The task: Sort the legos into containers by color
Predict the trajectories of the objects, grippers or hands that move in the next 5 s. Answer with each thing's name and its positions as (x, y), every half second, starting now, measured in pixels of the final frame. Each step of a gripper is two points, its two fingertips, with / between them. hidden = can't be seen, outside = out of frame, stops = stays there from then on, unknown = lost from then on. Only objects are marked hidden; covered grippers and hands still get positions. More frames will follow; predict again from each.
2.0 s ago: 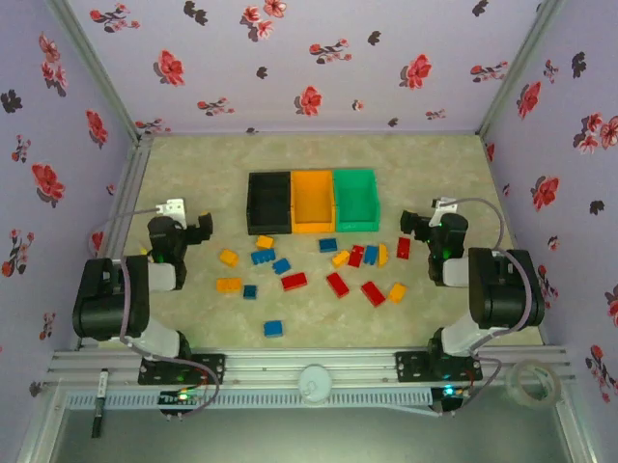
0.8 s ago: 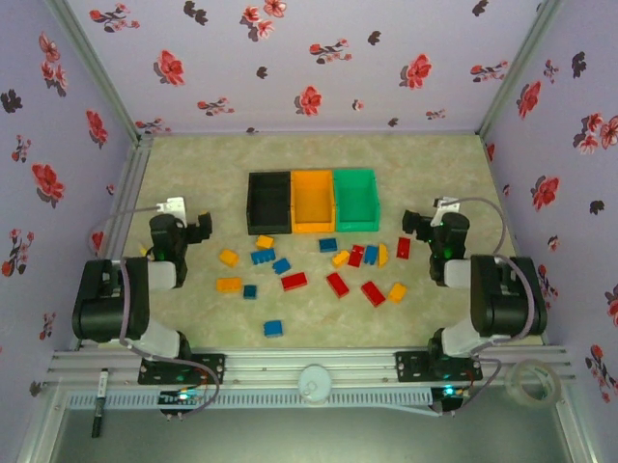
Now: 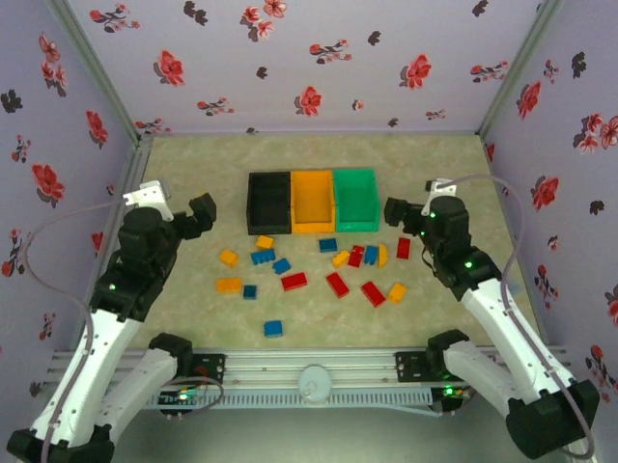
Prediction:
small yellow lego brick: (229, 258) (229, 258) hidden hidden hidden hidden hidden (276, 204) stops
robot's left gripper: (166, 204)/(204, 194) (188, 250)/(222, 237) (208, 263)/(234, 251) (216, 262)/(238, 252) (224, 259)/(236, 253) (223, 255)/(232, 251) (232, 229)/(241, 226) (258, 197)/(268, 196) (248, 201)/(273, 200) (222, 231)/(251, 230) (220, 233)/(249, 232)
robot's right gripper: (395, 199)/(431, 205) (357, 238)/(391, 235) (350, 250)/(382, 246) (350, 253)/(382, 248) (351, 255)/(383, 251) (352, 256)/(383, 251) (351, 258)/(382, 253) (353, 257)/(385, 252) (366, 258)/(400, 256) (403, 250)/(432, 259) (398, 253)/(421, 260)

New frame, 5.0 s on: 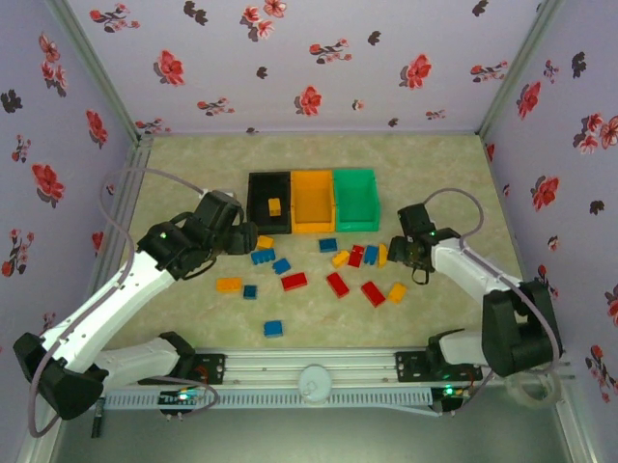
short red lego brick: hidden (404, 248) (404, 248) hidden hidden hidden hidden (310, 197) stops
robot's left gripper: (220, 233)/(249, 232) (219, 234)/(248, 234) (219, 235)/(248, 234) (217, 236)/(247, 235) (217, 238)/(247, 237) (219, 243)/(248, 243) (221, 246)/(250, 246) (227, 251)/(255, 249) (229, 261)/(256, 258) (235, 271)/(262, 269) (221, 289)/(254, 284)
robot's right gripper: (398, 253)/(421, 260) (394, 248)/(412, 253) (396, 247)/(409, 251) (400, 246)/(410, 249) (372, 206)/(382, 207) (317, 192)/(329, 192) (317, 195)/(339, 193) (345, 214)/(371, 211) (366, 243)/(385, 242) (369, 247)/(385, 247) (368, 249)/(385, 249)

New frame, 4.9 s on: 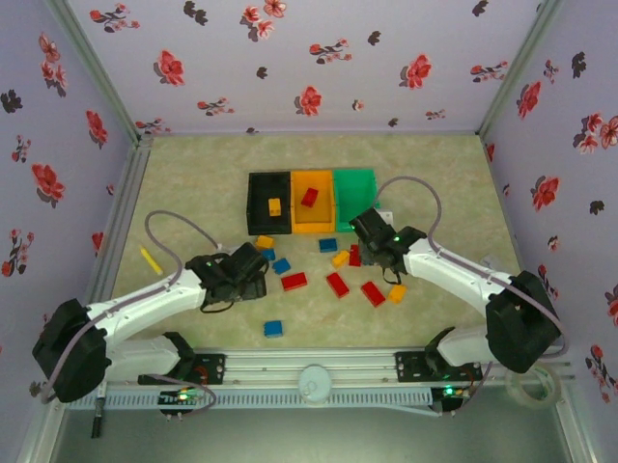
robot's left gripper: (226, 289)/(257, 285) (208, 287)/(242, 280) (214, 287)/(245, 282) (216, 289)/(243, 285) (223, 280)/(244, 277) (239, 216)/(261, 215) (248, 185)/(275, 183) (230, 225)/(259, 222) (236, 247)/(265, 243) stops
robot's right gripper: (368, 249)/(385, 249) (368, 249)/(385, 249) (368, 253)/(384, 253) (368, 253)/(384, 253) (368, 253)/(384, 253) (369, 254)/(385, 254) (367, 259)/(384, 259) (374, 255)/(393, 257) (386, 252)/(407, 255) (378, 254)/(399, 256) (374, 252)/(392, 254)

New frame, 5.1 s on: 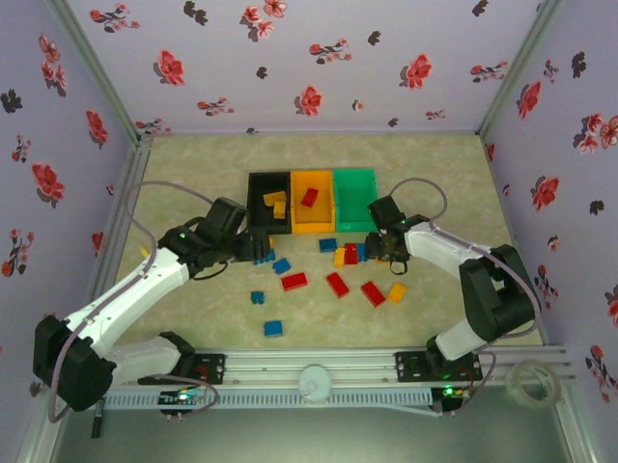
curved yellow lego brick: (383, 253) (384, 253) (385, 252) (385, 252) hidden hidden (267, 199) (264, 207) stops
robot's left gripper: (234, 247)/(263, 244) (232, 249)/(262, 246) (231, 248)/(261, 245) (230, 247)/(260, 244) (226, 250)/(256, 246) (221, 257)/(251, 253) (219, 261)/(249, 257) (222, 260)/(253, 256) (232, 262)/(261, 256) (243, 264)/(272, 256) (246, 267)/(274, 259)
robot's right gripper: (373, 251)/(391, 253) (377, 251)/(392, 253) (380, 252)/(390, 253) (382, 244)/(391, 245) (336, 205)/(346, 205) (278, 184)/(287, 184) (267, 189)/(283, 187) (289, 203)/(306, 201) (311, 223)/(330, 220) (318, 231)/(337, 228) (320, 233)/(341, 230)

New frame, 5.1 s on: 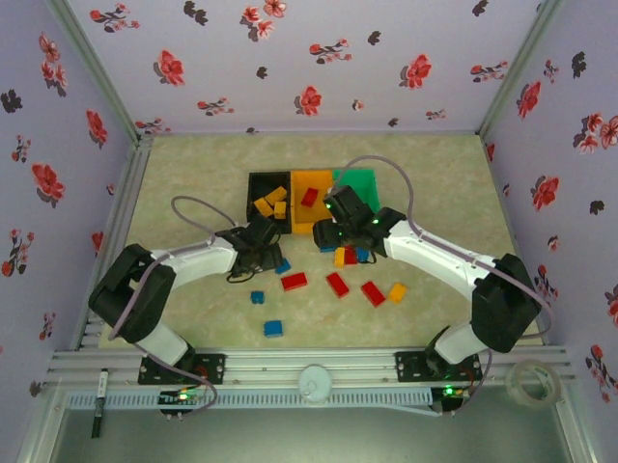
robot's left gripper: (247, 266)/(274, 258) (247, 264)/(275, 257) (250, 259)/(278, 249) (250, 259)/(275, 249) (254, 257)/(274, 249) (254, 251)/(275, 245) (265, 223)/(287, 220) (298, 198)/(320, 198) (327, 185)/(348, 186) (343, 188)/(362, 190) (340, 188)/(366, 191)
robot's right gripper: (321, 233)/(341, 230) (321, 234)/(342, 230) (323, 236)/(344, 233) (325, 238)/(346, 235) (326, 236)/(347, 232) (329, 236)/(350, 232) (338, 233)/(360, 230) (359, 235)/(382, 233) (372, 237)/(397, 237) (377, 241)/(402, 241) (379, 243)/(404, 243)

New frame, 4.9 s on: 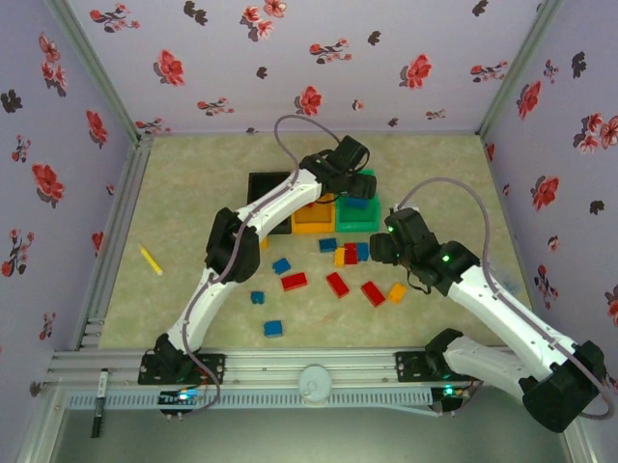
long red lego brick: (337, 285) (337, 285) (337, 285) (337, 285) hidden hidden hidden hidden hidden hidden (308, 213)
robot's left gripper: (342, 186)/(368, 189) (315, 200)/(343, 203) (271, 238)/(300, 239) (249, 247)/(279, 247) (248, 248)/(278, 247) (247, 248)/(277, 248) (246, 250)/(275, 249) (243, 253)/(273, 252) stops
robot's right gripper: (379, 242)/(403, 241) (374, 254)/(398, 253) (347, 274)/(370, 271) (333, 282)/(354, 277) (332, 285)/(346, 282) (332, 280)/(342, 277) (323, 225)/(332, 223) (316, 192)/(329, 190) (318, 199)/(338, 196) (330, 215)/(351, 211) (345, 221)/(368, 219)

